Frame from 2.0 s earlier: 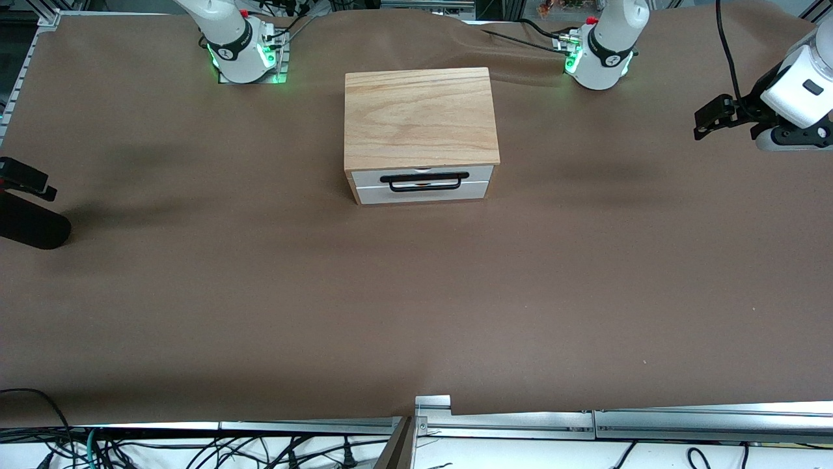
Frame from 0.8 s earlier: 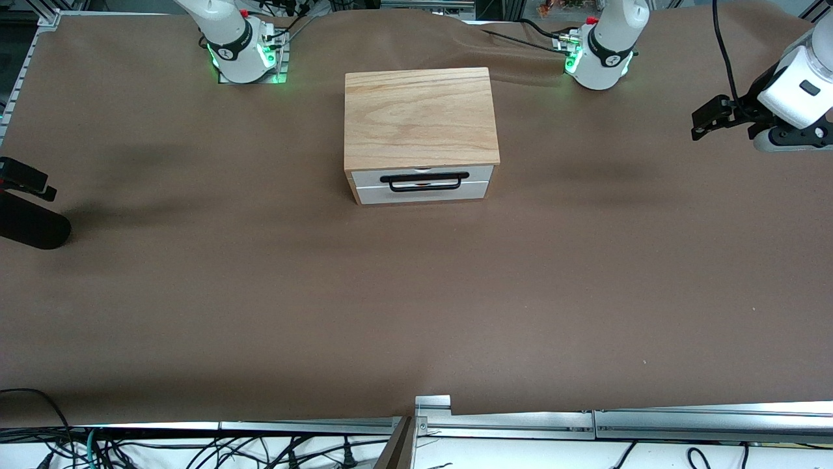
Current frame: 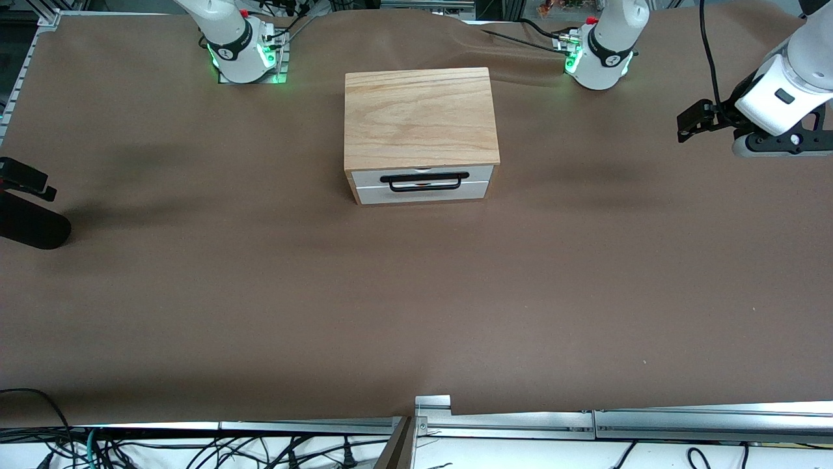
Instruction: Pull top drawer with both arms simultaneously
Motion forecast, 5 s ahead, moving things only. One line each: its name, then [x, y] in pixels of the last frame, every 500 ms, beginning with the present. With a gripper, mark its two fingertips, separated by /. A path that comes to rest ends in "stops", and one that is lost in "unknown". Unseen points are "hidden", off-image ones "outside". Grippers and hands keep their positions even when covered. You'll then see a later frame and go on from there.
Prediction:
robot's left gripper: [681, 137]/[732, 136] [678, 138]/[729, 137] [673, 141]/[723, 140] [647, 169]/[692, 169] [611, 190]/[651, 190] [561, 195]/[594, 195] [514, 193]/[534, 198] [485, 181]/[493, 192] [468, 184]/[467, 195] [453, 178]/[452, 188] [446, 178]/[446, 183]
robot's right gripper: outside/[51, 196] outside/[51, 196] outside/[51, 196] [21, 202]/[72, 203] [113, 220]/[154, 215] [217, 229]/[238, 226] [292, 234]/[301, 225] [338, 221]/[342, 208] [366, 209]/[365, 194] [388, 197]/[385, 180] [400, 191]/[397, 174]

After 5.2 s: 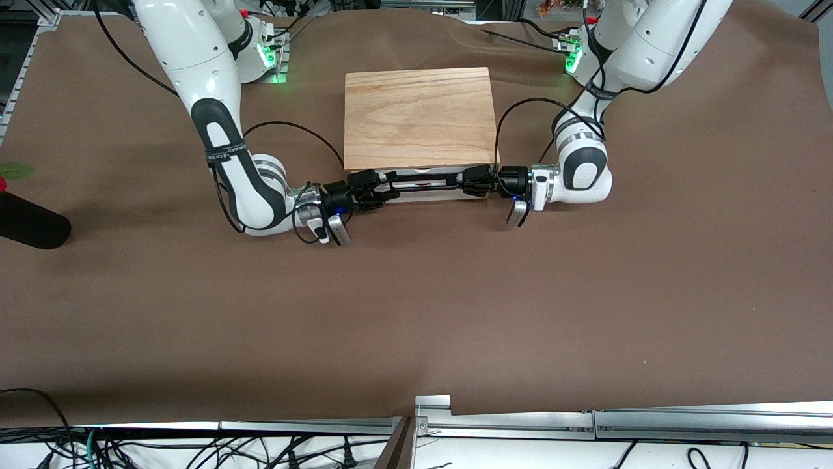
wooden top drawer with white front and black handle: [422, 132] [422, 132] [422, 132] [422, 133] [422, 139] [423, 156] [423, 170] [424, 183] [425, 192] stops
robot's left gripper: [446, 180]/[446, 182] [445, 180]/[445, 182] [445, 180]/[445, 182] [445, 180]/[445, 182] [445, 189]/[445, 190] [447, 206]/[447, 207] [449, 223]/[449, 223] [450, 234]/[450, 234] [450, 241]/[450, 241] [456, 244]/[456, 244] [494, 253]/[496, 252]
robot's right gripper: [401, 191]/[398, 175] [404, 187]/[403, 181] [404, 186]/[403, 183] [404, 186]/[403, 183] [404, 196]/[404, 192] [406, 213]/[406, 210] [407, 231]/[407, 228] [408, 242]/[408, 240] [407, 249]/[407, 247] [365, 275]/[359, 265] [341, 281]/[339, 267]

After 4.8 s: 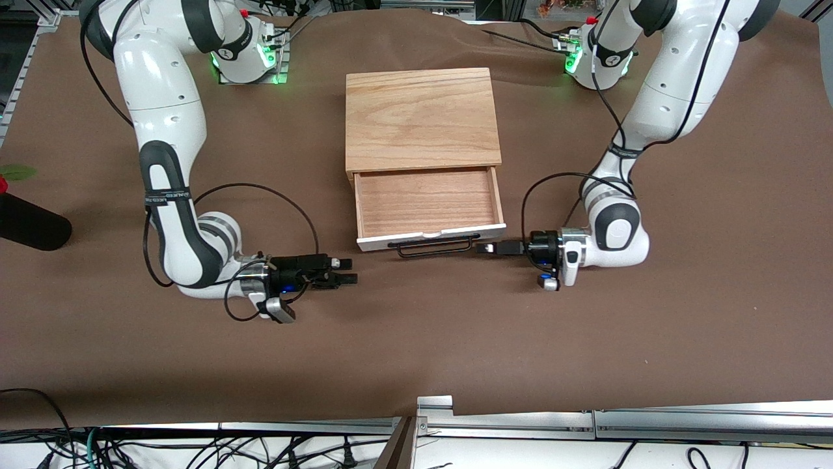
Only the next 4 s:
robot's left gripper: [474, 247]/[474, 247] [534, 249]/[543, 251] [618, 218]/[647, 225] [687, 189]/[732, 202] [718, 143]/[767, 146] [729, 127]/[780, 125] [738, 129]/[789, 126] [734, 131]/[786, 129] [731, 130]/[782, 128]
robot's right gripper: [359, 277]/[354, 264] [314, 288]/[318, 274] [278, 296]/[292, 291] [248, 295]/[273, 298] [172, 281]/[208, 284] [98, 252]/[138, 259] [24, 205]/[70, 214] [4, 166]/[55, 171] [18, 159]/[68, 162]

